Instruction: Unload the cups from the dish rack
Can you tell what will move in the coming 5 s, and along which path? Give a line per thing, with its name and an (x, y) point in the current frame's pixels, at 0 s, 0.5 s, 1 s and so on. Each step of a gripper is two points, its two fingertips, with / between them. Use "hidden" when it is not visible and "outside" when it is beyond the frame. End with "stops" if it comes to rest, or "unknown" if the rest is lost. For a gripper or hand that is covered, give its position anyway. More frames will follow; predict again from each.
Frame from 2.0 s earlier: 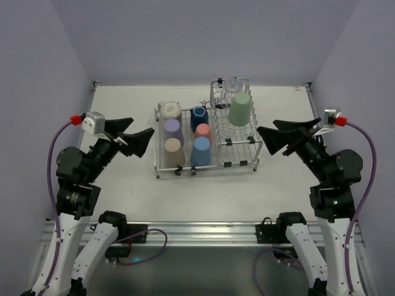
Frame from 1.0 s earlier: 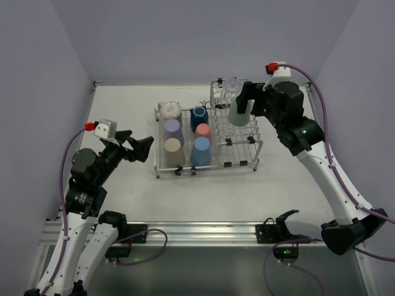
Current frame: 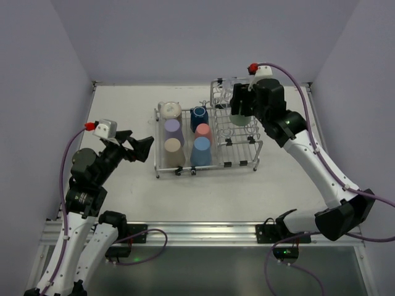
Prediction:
green cup: (241, 109) (244, 119) (187, 131) (171, 129) (159, 122) (119, 88) (111, 117) (113, 134) stops
robot's left gripper: (132, 131)/(152, 137) (149, 128)/(163, 136) (157, 131)/(161, 141) (160, 133)/(162, 140) (157, 127)/(157, 127) (126, 92)/(127, 92) (117, 114)/(118, 114) (122, 133)/(123, 133) (120, 137)/(128, 135) (111, 130)/(129, 125) (132, 97)/(152, 97)
robot's right gripper: (232, 101)/(250, 99) (241, 109)/(256, 106) (186, 122)/(192, 118) (173, 118)/(176, 115) (164, 119)/(169, 118) (182, 139)/(193, 130) (193, 166)/(204, 149) (192, 167)/(205, 150) (191, 167)/(204, 151) (193, 165)/(206, 149) (210, 127)/(232, 116)

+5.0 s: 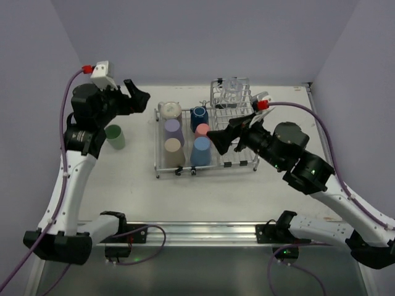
clear glass: (231, 91) (231, 91) (231, 91) (231, 91) (234, 99) (226, 117) (218, 127) (216, 127) (192, 105) (136, 97) (127, 102)
robot's left gripper: (128, 96)/(148, 95) (157, 126)/(171, 133) (156, 124)/(171, 133) (158, 125)/(172, 134) (173, 124)/(181, 130) (196, 131)/(202, 139) (211, 135)/(216, 142) (216, 133)/(216, 133) (197, 113)/(197, 113) (142, 103)/(143, 103) (136, 103)/(137, 103)
robot's right gripper: (208, 131)/(229, 119) (226, 89)/(252, 86) (221, 86)/(246, 83) (222, 86)/(240, 84) (227, 88)/(245, 88) (219, 111)/(227, 111) (215, 115)/(218, 115) (214, 117)/(215, 117) (212, 124)/(216, 124) (218, 135)/(227, 129) (217, 142)/(229, 135)

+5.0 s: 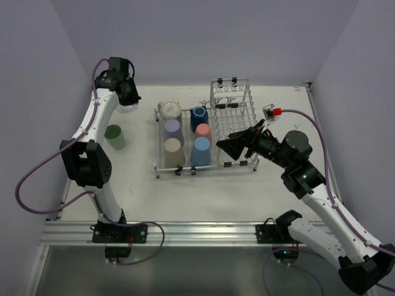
clear glass: (127, 102) (132, 118) (136, 125) (136, 125) (136, 125) hidden (136, 125) stops
beige cup: (174, 152) (174, 152) (174, 152) (174, 152) (174, 152) (174, 152) (174, 152) (174, 152) (176, 146) (174, 131) (184, 132)
robot's left gripper: (136, 103)/(137, 103) (140, 118)/(141, 118) (145, 125)/(145, 125) (142, 126)/(147, 126) (139, 109)/(149, 107) (157, 114)/(176, 117) (162, 144)/(182, 149) (166, 143)/(185, 147) (166, 139)/(181, 142) (157, 120)/(168, 125) (170, 121)/(176, 129)
robot's right gripper: (217, 142)/(229, 135) (215, 146)/(226, 138) (212, 148)/(224, 139) (211, 148)/(223, 139) (209, 148)/(221, 139) (204, 146)/(218, 137) (212, 143)/(228, 133) (209, 143)/(226, 134) (209, 143)/(225, 134) (203, 136)/(211, 129) (198, 138)/(198, 131)

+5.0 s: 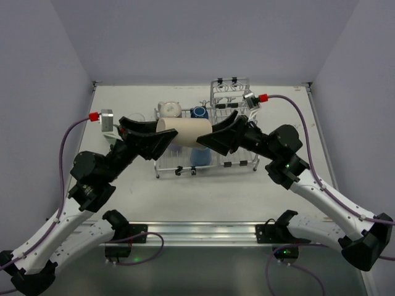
beige cup: (184, 132) (202, 119) (298, 68) (289, 107) (282, 117) (283, 121) stops
light blue cup: (201, 151) (201, 151) (201, 151) (201, 151) (201, 151) (201, 151) (201, 151) (201, 151) (201, 151) (197, 146) (183, 131)
robot's left gripper: (170, 121)/(177, 129) (169, 123)/(180, 135) (154, 139)/(174, 148) (158, 146)/(177, 156) (159, 146)/(178, 158) (160, 146)/(178, 157) (162, 147)/(180, 156) (184, 144)/(202, 152) (192, 141)/(210, 152) (194, 138)/(208, 146) (168, 117)/(182, 125)
robot's right gripper: (198, 138)/(198, 131) (205, 122)/(205, 122) (293, 69)/(296, 69) (282, 107)/(284, 107) (271, 118)/(273, 118) (274, 120)/(278, 121) (268, 109)/(285, 113) (266, 106)/(286, 110) (255, 117)/(272, 118) (247, 120)/(263, 120) (220, 131)/(227, 123)

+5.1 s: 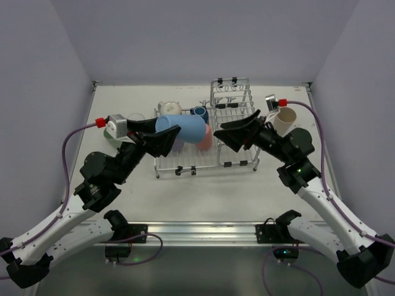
light blue cup: (181, 128) (216, 110) (257, 87) (283, 82) (284, 93) (285, 104) (284, 113) stops
robot's left gripper: (166, 117)/(180, 125) (175, 121)/(186, 132) (150, 123)/(169, 134) (149, 141)/(172, 150) (151, 143)/(173, 153) (152, 143)/(173, 153) (152, 143)/(173, 152) (153, 143)/(174, 151) (158, 132)/(180, 136) (162, 125)/(183, 128) (164, 123)/(179, 125)
robot's right gripper: (215, 132)/(221, 124) (196, 133)/(195, 132) (217, 102)/(218, 101) (279, 90)/(282, 91) (285, 104)/(287, 104) (282, 105)/(284, 106) (275, 110)/(278, 111) (266, 107)/(282, 109) (261, 101)/(282, 104) (239, 122)/(255, 120) (234, 124)/(248, 121)

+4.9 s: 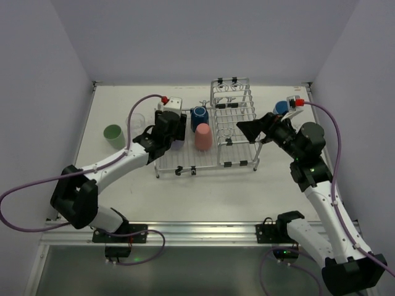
lavender cup: (175, 133) (165, 115) (181, 123) (202, 101) (280, 80) (291, 89) (290, 95) (287, 101) (284, 108) stops
robot's left gripper: (166, 125)/(180, 127) (150, 110)/(165, 112) (163, 118)/(172, 123) (158, 122)/(172, 131) (147, 139)/(168, 146) (152, 146)/(173, 155) (153, 146)/(173, 156) (154, 146)/(174, 156) (154, 147)/(174, 156) (154, 147)/(174, 155) (151, 145)/(172, 154)
robot's right gripper: (238, 123)/(252, 120) (207, 129)/(216, 124) (189, 123)/(190, 119) (199, 105)/(200, 104) (282, 73)/(284, 73) (284, 94)/(286, 94) (282, 94)/(284, 94) (279, 99)/(281, 99) (275, 103)/(278, 103) (271, 101)/(282, 102) (264, 77)/(286, 77)

